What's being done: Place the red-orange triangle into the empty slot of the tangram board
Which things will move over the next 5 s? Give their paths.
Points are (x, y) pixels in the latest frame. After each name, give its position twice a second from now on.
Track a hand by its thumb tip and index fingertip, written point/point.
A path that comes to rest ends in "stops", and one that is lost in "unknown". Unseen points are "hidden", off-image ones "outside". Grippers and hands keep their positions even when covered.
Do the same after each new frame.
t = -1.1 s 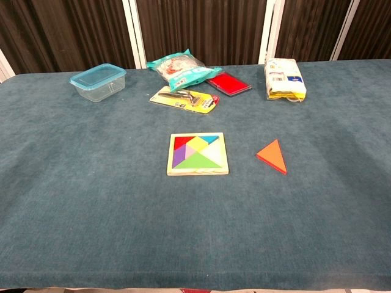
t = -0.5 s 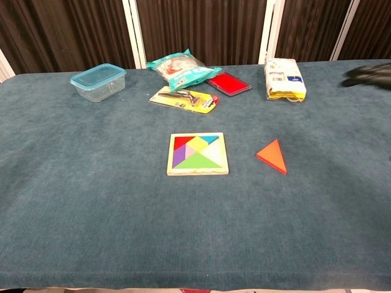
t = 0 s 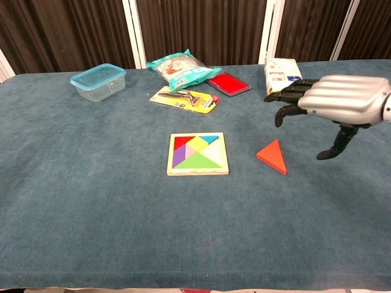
red-orange triangle: (273, 156) (273, 156) (273, 157) (274, 157) (263, 144) (224, 135) (208, 138) (211, 143) (211, 147) stops
silver robot hand: (318, 157)/(278, 126) (295, 165)/(261, 142) (291, 167)/(261, 146) (288, 166)/(263, 150) (275, 152)/(252, 136) (235, 144)/(215, 127) (218, 146)/(200, 129) (221, 149)/(203, 133) (222, 152)/(203, 136) stops

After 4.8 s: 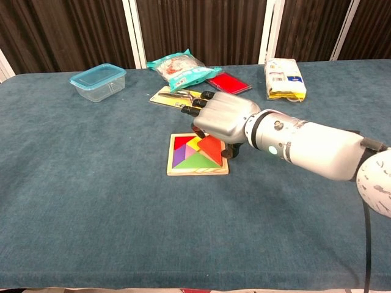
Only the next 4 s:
silver robot hand: (222, 154)/(203, 137) (223, 153)/(204, 137) (223, 153)/(201, 136) (234, 150)/(211, 131) (235, 153)/(211, 135) (237, 156)/(213, 138) (238, 157)/(213, 138) (252, 151)/(224, 121) (266, 146)/(235, 104)

